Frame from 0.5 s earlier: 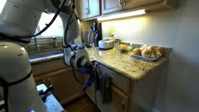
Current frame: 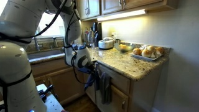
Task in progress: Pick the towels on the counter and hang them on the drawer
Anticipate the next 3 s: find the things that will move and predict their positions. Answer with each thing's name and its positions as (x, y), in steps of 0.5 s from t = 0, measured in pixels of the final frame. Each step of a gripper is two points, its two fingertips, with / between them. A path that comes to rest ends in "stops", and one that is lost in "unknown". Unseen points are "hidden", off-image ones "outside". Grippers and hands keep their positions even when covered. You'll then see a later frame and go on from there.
gripper: (93, 75)/(93, 75) (94, 76)/(93, 75) (94, 77)/(93, 76) (95, 77)/(93, 76) (96, 77)/(92, 75) (92, 77)/(85, 74) (89, 73)/(81, 72)

